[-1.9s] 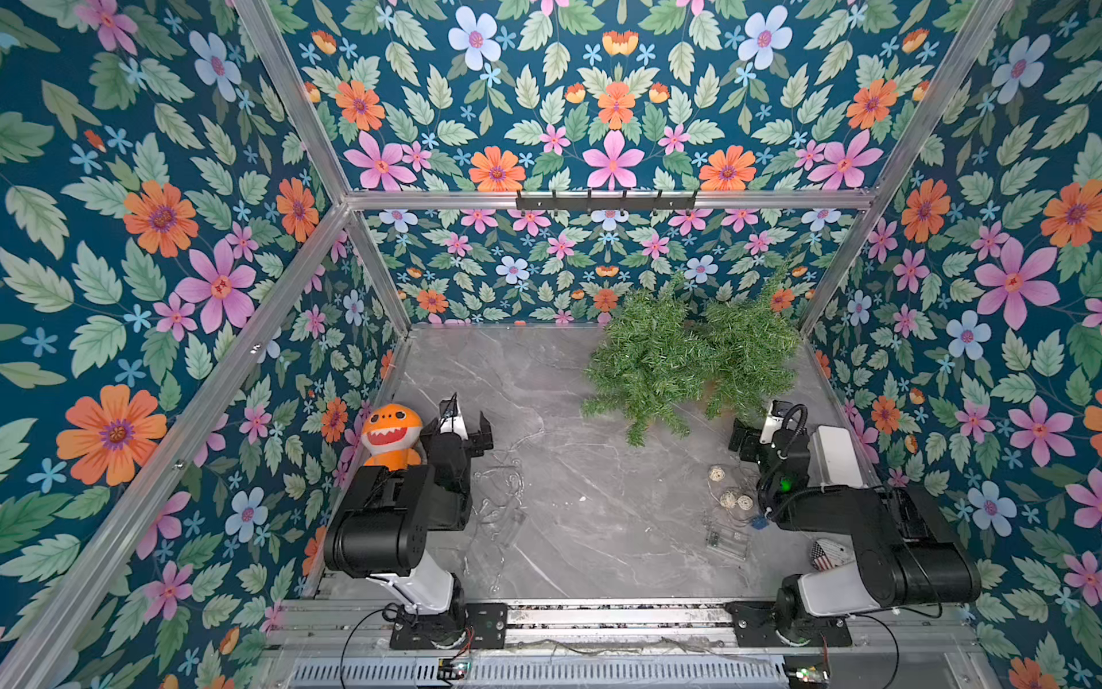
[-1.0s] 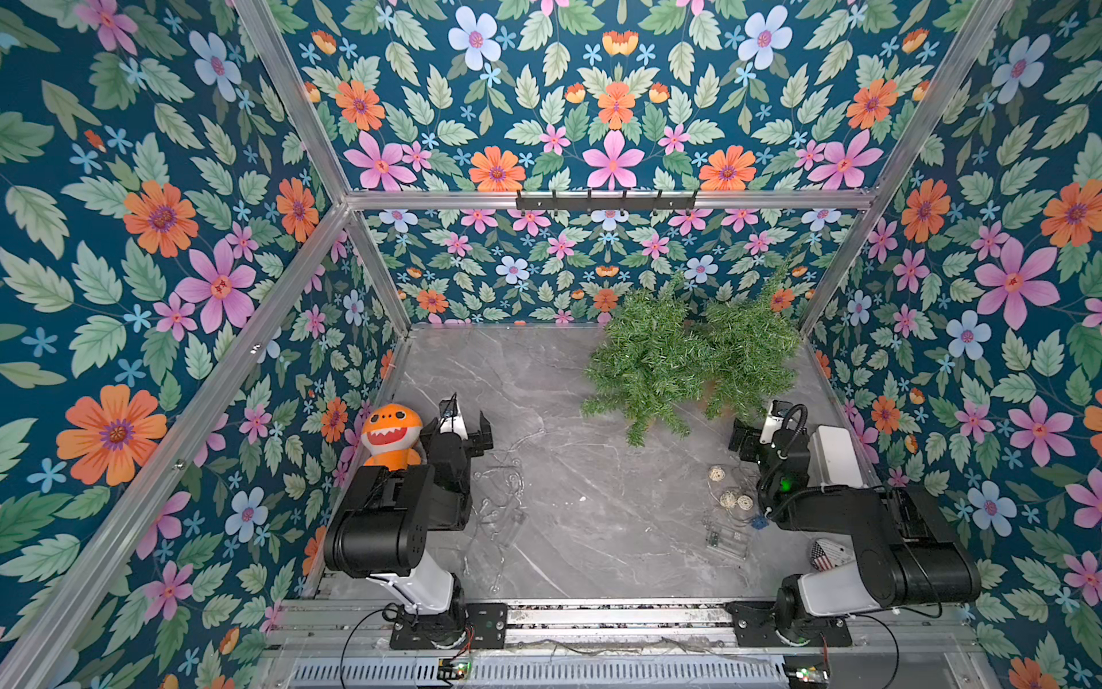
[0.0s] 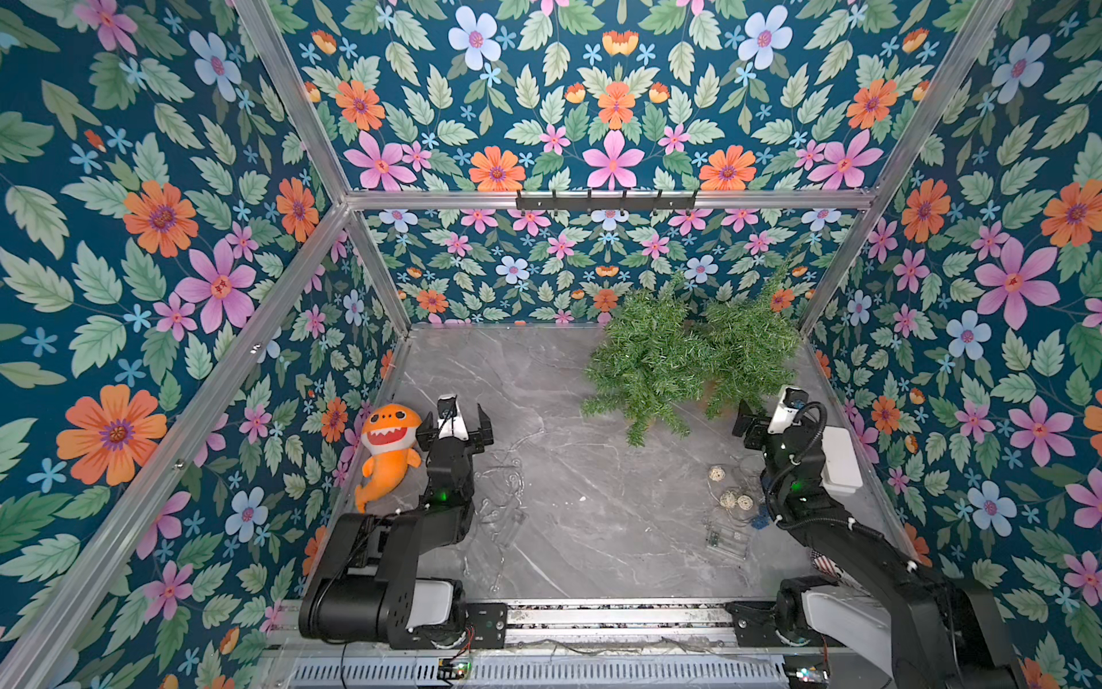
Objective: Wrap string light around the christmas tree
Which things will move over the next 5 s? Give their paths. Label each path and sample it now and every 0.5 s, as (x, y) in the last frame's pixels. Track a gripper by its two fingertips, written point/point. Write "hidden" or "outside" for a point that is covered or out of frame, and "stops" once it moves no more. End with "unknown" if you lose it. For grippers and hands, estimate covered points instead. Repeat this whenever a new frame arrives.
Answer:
small green christmas tree: (649, 362) (649, 362) (649, 362) (649, 362) (649, 362) (649, 362) (648, 361) (648, 360) (627, 360) (611, 363) (608, 363)
robot's left gripper: (431, 415)/(476, 408) (417, 415)/(461, 394) (463, 403)/(497, 392) (513, 421)/(543, 417) (574, 409)/(599, 408) (590, 410)/(608, 407) (596, 400)/(599, 399) (599, 405)/(605, 403) (588, 394)/(589, 394) (566, 406)/(571, 404) (505, 431)/(523, 424)
robot's right gripper: (742, 404)/(787, 411) (725, 422)/(758, 436) (676, 424)/(707, 432) (662, 441)/(697, 445) (673, 432)/(699, 441) (662, 431)/(686, 438) (660, 430)/(679, 435) (659, 428)/(674, 432) (648, 426)/(658, 428) (631, 422)/(646, 426) (643, 457)/(667, 464)

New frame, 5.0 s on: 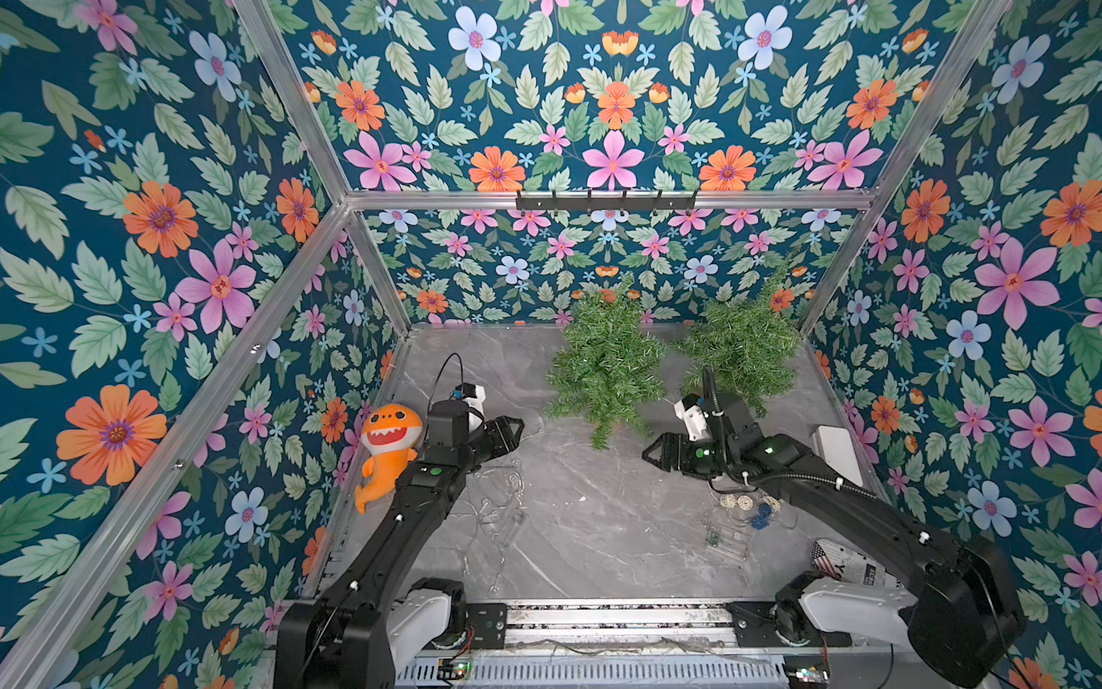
clear string light with battery box: (494, 508) (494, 508) (494, 508) (487, 512) (482, 506) (477, 512) (483, 508) (483, 507) (490, 504) (503, 498) (516, 492)
robot's left gripper: (505, 431)/(523, 424) (450, 450)/(472, 439) (416, 454)/(436, 438) (411, 445)/(431, 430) (412, 441)/(432, 426) (415, 446)/(434, 432) (416, 444)/(435, 430) (421, 438)/(439, 425) (425, 442)/(443, 429) (425, 430)/(444, 418) (476, 420)/(495, 418)
robot's right gripper: (643, 457)/(667, 464) (547, 515)/(573, 501) (484, 531)/(505, 511) (490, 485)/(508, 470) (492, 484)/(512, 464) (490, 502)/(506, 478) (500, 480)/(502, 476) (500, 491)/(514, 470) (504, 491)/(512, 475) (513, 458)/(514, 457) (555, 428)/(555, 427)

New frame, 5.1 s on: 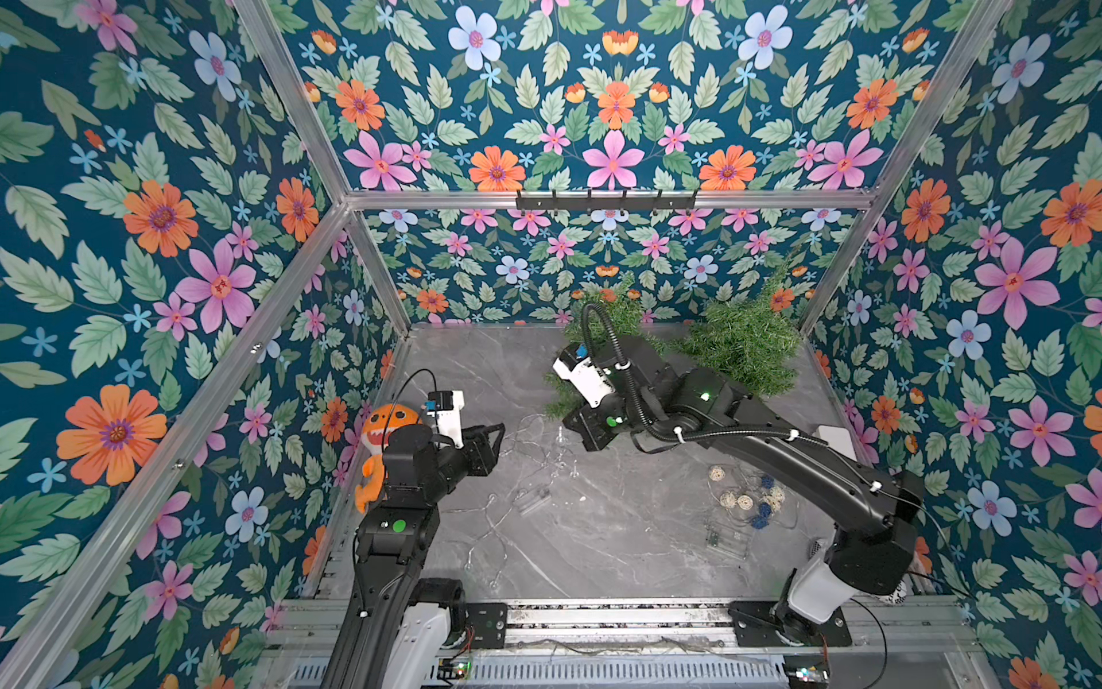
clear string light with battery box: (518, 491) (532, 500) (546, 508) (555, 513) (555, 512) (556, 512) (562, 512) (568, 513) (562, 509) (556, 504) (551, 498)
robot's left gripper: (488, 429)/(505, 428) (505, 436)/(520, 436) (543, 464)/(559, 467) (558, 475)/(571, 480) (565, 476)/(572, 479) (563, 471)/(564, 471) (556, 467)/(560, 468) (555, 484)/(569, 488) (568, 478)/(568, 478) (547, 435)/(548, 435) (560, 440)/(561, 441)
robot's right gripper: (566, 423)/(567, 422) (642, 466)/(643, 465) (667, 502)/(675, 499) (659, 499)/(678, 493) (660, 498)/(680, 492) (663, 493)/(684, 485) (663, 495)/(687, 487) (681, 503)/(708, 499) (667, 494)/(691, 491) (623, 494)/(642, 485) (576, 460)/(594, 447)

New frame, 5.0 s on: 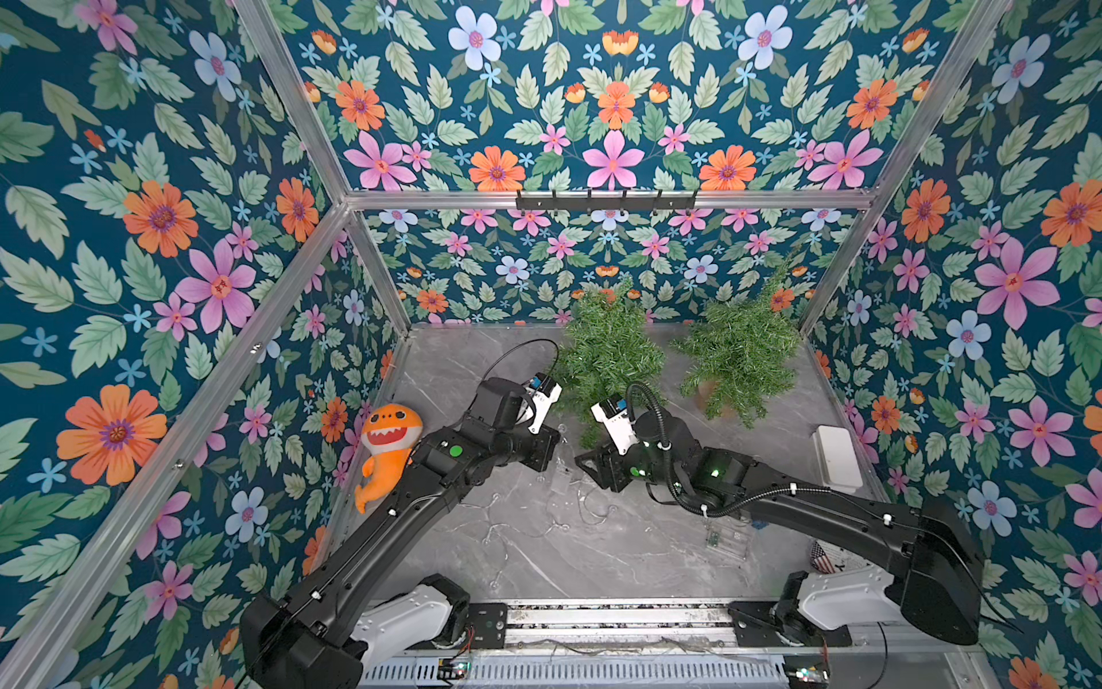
clear string light with battery box: (551, 498) (557, 504) (563, 510) (568, 516) (582, 520) (593, 520) (594, 520) (592, 512) (588, 496) (581, 493) (573, 488)
robot's left gripper: (560, 440)/(561, 441) (560, 447)/(561, 447) (559, 447)/(561, 448) (565, 454)/(576, 461) (583, 480)/(597, 492) (581, 497)/(597, 507) (583, 505)/(595, 515) (585, 473)/(585, 473) (581, 443)/(581, 443) (582, 432)/(582, 432) (560, 395)/(560, 396)
robot's right gripper: (576, 460)/(594, 447) (571, 440)/(572, 439) (594, 433)/(595, 433) (610, 436)/(610, 435) (624, 434)/(625, 433) (655, 437)/(655, 437) (661, 442)/(661, 441) (691, 444)/(691, 444) (682, 480)/(702, 474) (645, 484)/(670, 467) (662, 511)/(683, 496)

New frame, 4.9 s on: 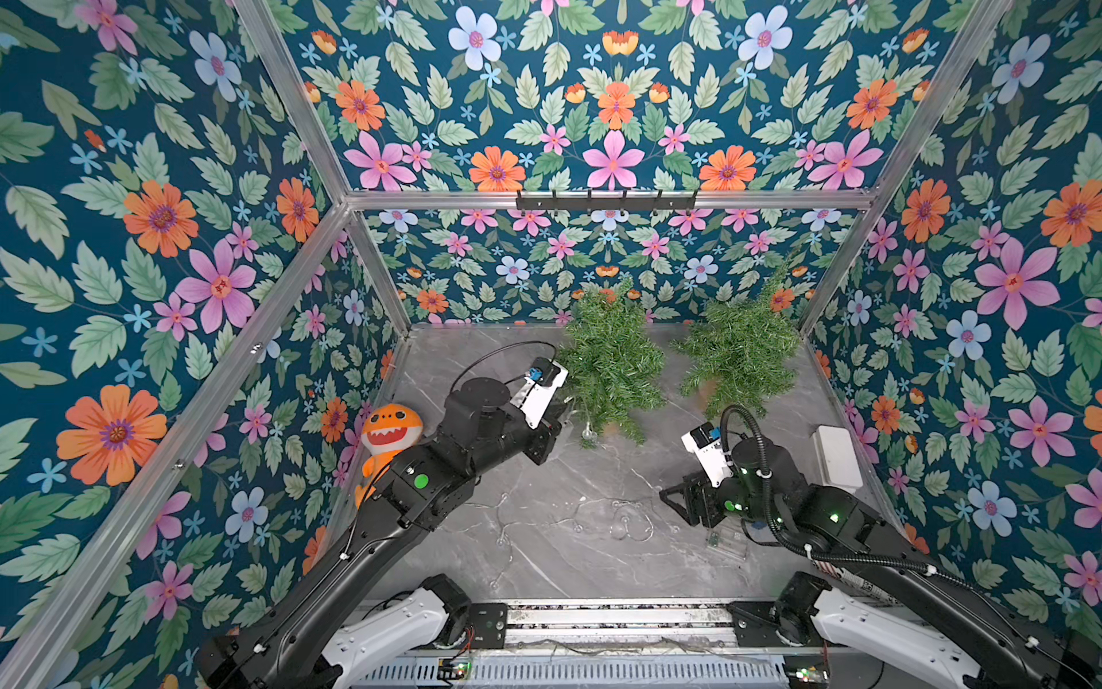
clear string light with battery box: (577, 489) (558, 484) (550, 470) (542, 469) (540, 470) (538, 471) (534, 468) (529, 462) (525, 456) (534, 458) (574, 450)
robot's left gripper: (567, 407)/(567, 407) (520, 364)/(520, 364) (532, 354)/(533, 355) (529, 358)/(529, 359) (524, 359)/(524, 359) (517, 365)/(518, 365) (519, 337)/(520, 337) (518, 333)/(518, 333) (512, 336)/(512, 336) (503, 338)/(503, 339) (523, 325)/(523, 325)
robot's right gripper: (661, 497)/(682, 483) (653, 523)/(668, 509) (611, 495)/(633, 478) (558, 461)/(582, 441) (539, 463)/(562, 443) (562, 457)/(563, 457) (606, 479)/(609, 477) (548, 458)/(574, 439) (534, 448)/(545, 440) (572, 457)/(573, 457) (652, 455)/(653, 455)

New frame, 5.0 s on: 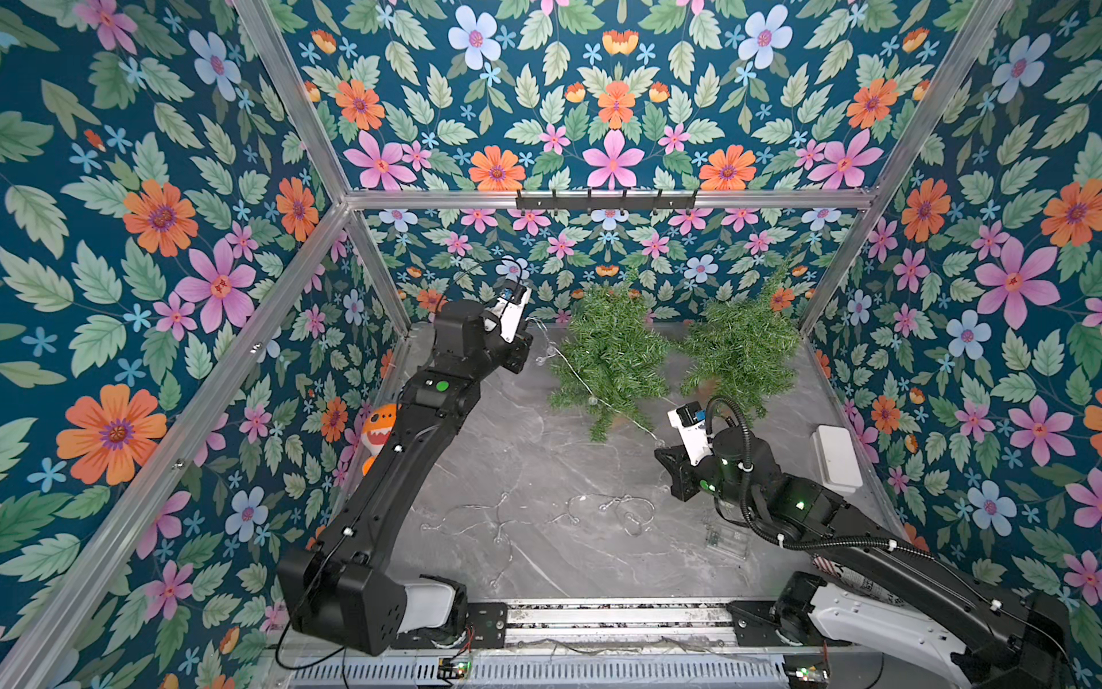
clear string light with battery box: (577, 450) (590, 456) (598, 457) (603, 458) (605, 461) (610, 463) (609, 460) (605, 456) (600, 454) (587, 457) (582, 458)
robot's left gripper: (526, 325)/(526, 325) (555, 334)/(556, 334) (573, 347)/(574, 347) (545, 328)/(562, 341) (558, 397)/(582, 406) (582, 427)/(604, 430) (601, 431)/(602, 432) (588, 433)/(588, 433) (586, 436)/(587, 436) (564, 430)/(579, 433) (538, 460)/(555, 461)
robot's right gripper: (654, 455)/(655, 454) (652, 444)/(652, 444) (658, 429)/(659, 429) (662, 419)/(662, 418) (664, 423)/(664, 423) (663, 423)/(663, 423) (669, 412)/(670, 412) (669, 369)/(669, 369) (658, 393)/(686, 389) (631, 463)/(654, 467) (598, 471)/(623, 484)

